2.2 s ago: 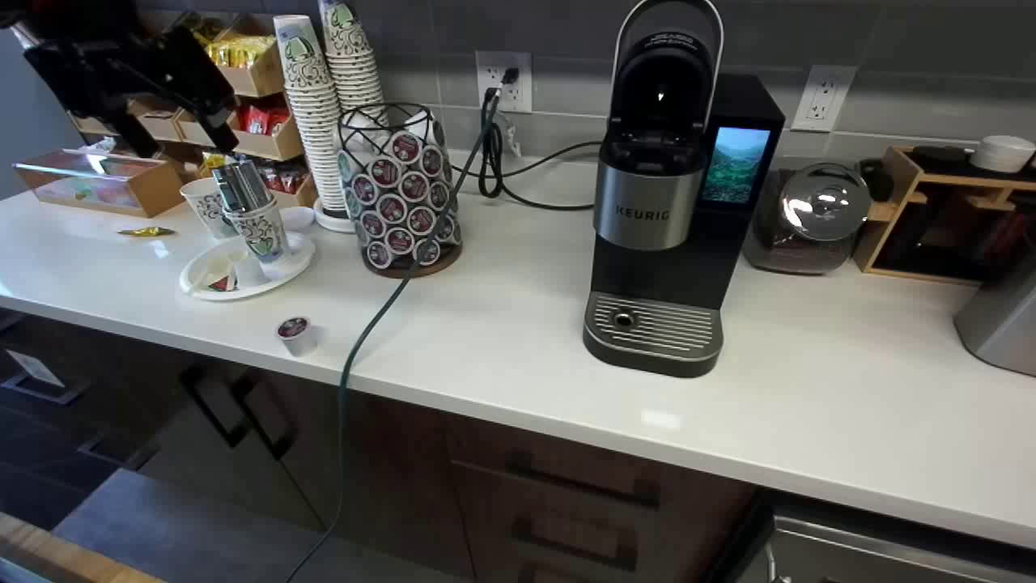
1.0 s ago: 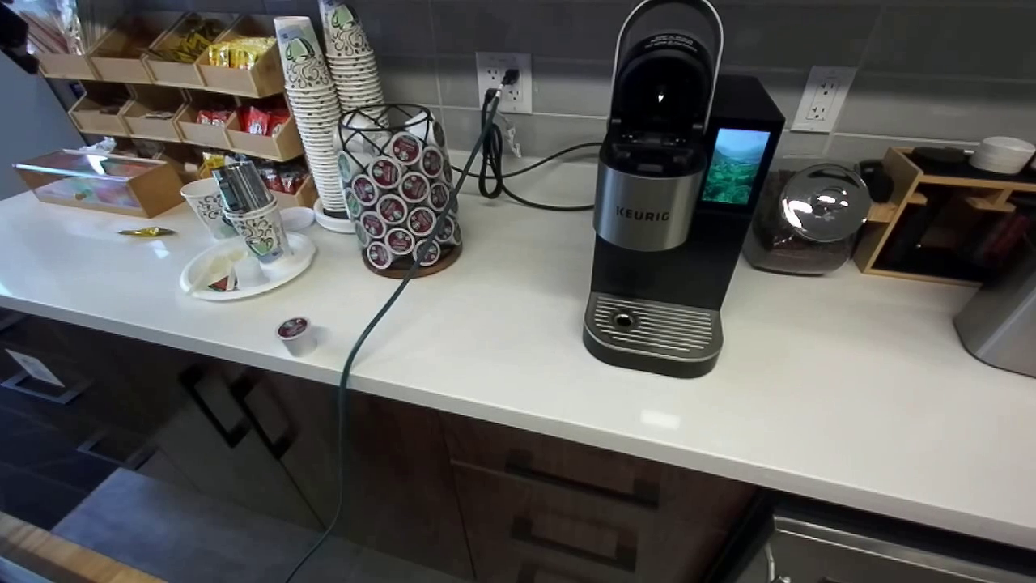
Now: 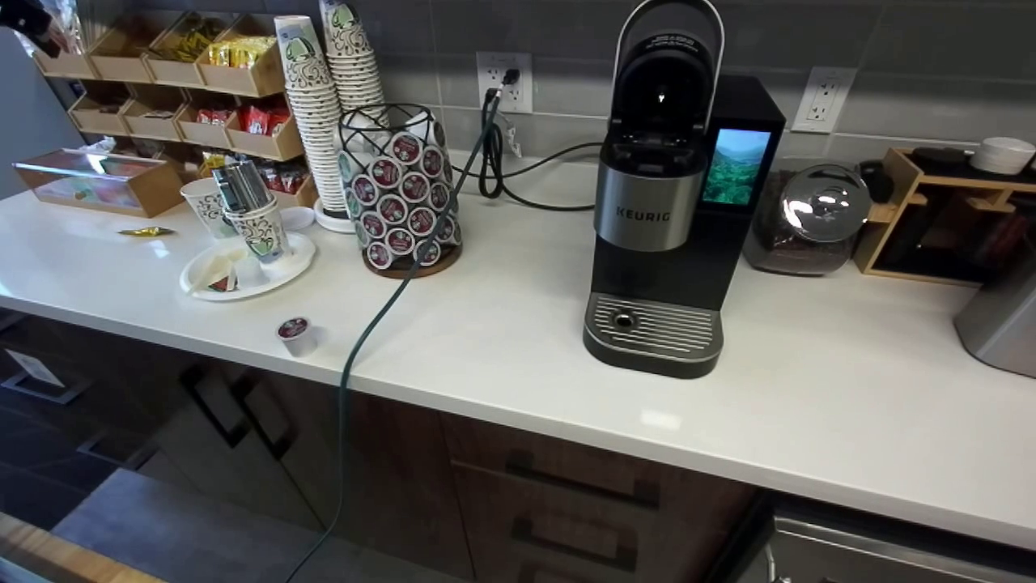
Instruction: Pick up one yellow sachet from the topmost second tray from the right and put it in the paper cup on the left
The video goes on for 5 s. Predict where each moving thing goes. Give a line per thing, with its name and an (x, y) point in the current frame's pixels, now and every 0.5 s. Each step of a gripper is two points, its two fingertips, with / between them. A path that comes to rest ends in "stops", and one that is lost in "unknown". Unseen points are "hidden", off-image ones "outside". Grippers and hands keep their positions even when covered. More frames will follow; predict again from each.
gripper: (55, 52)/outside (137, 55)/(89, 54) (128, 42)/(95, 40) (127, 44)/(97, 38) (136, 33)/(111, 26) (157, 52)/(135, 48) (179, 72)/(156, 68) (166, 47)/(125, 45) (175, 36)/(136, 36) (180, 42)/(154, 43) (179, 38)/(166, 39)

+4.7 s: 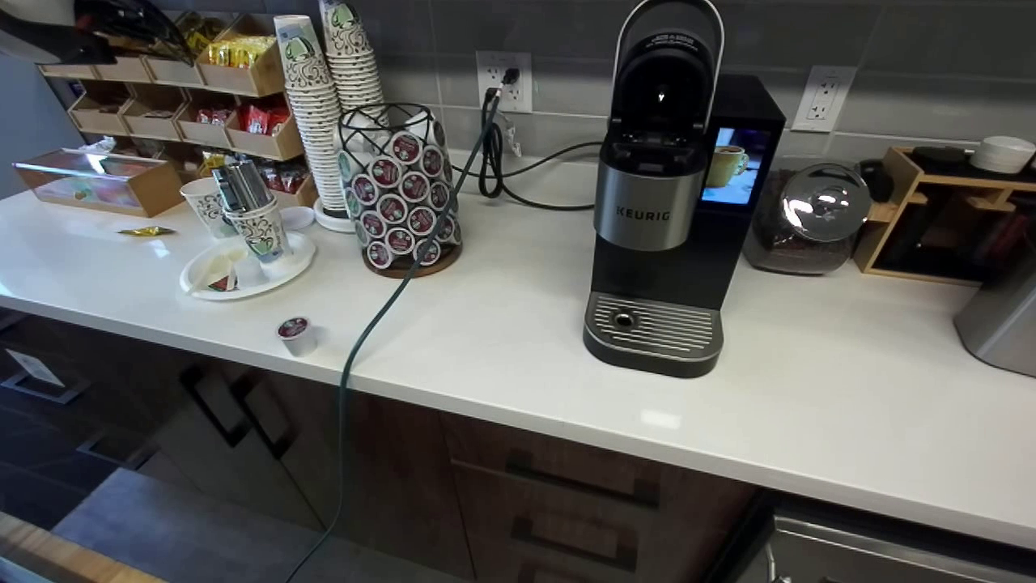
yellow sachet: (186, 42) (190, 41) (193, 41) (194, 39) (189, 34) (188, 26) (193, 17) hidden hidden hidden hidden
gripper: (175, 39)/(154, 40) (183, 40)/(173, 41) (189, 44)/(183, 44) (193, 41)/(192, 41) (179, 24)/(178, 24) (150, 20)/(149, 19) (137, 18)/(137, 18) (143, 45)/(142, 45) (154, 70)/(153, 71) (157, 122)/(157, 122) (189, 174)/(188, 174)

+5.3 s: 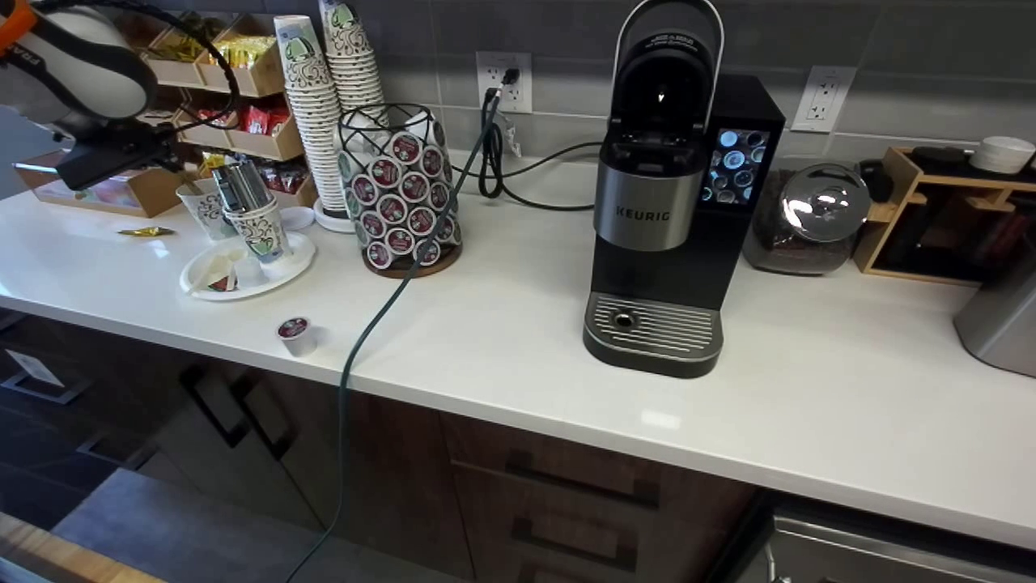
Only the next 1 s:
gripper: (179, 168)/(175, 169) (185, 133)/(155, 145) (243, 91)/(200, 106)

